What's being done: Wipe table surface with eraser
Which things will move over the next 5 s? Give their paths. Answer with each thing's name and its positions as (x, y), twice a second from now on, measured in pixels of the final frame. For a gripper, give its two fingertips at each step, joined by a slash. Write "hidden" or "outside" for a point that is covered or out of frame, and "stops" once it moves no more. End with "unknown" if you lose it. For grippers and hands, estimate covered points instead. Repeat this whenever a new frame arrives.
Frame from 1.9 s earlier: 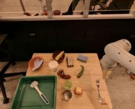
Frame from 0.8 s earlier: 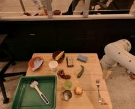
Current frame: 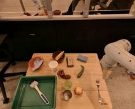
robot's right gripper: (104, 78)/(100, 63) (104, 78)/(100, 63) (103, 77)/(100, 62) (93, 73)/(94, 59) (83, 70)/(90, 58) (82, 69)/(90, 59) (76, 70)/(85, 61) (70, 72)/(79, 62) (68, 70)/(78, 62) (64, 69)/(74, 61) (64, 68)/(73, 61)

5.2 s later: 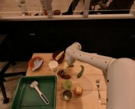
robot's right gripper: (64, 68)/(73, 61) (64, 68)/(73, 61) (64, 68)/(73, 61) (66, 68)/(76, 61) (66, 68)/(76, 61) (65, 66)/(75, 61) (65, 66)/(75, 61) (69, 64)/(73, 62) (72, 63)/(73, 63) (73, 65)/(73, 64) (73, 65)/(73, 64)

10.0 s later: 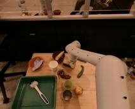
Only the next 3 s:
robot's right gripper: (72, 65)/(72, 65) (75, 67)/(75, 67) (75, 65)/(75, 65) (73, 66)/(73, 66) (75, 67)/(75, 67) (75, 65)/(75, 64) (71, 65)/(72, 65)

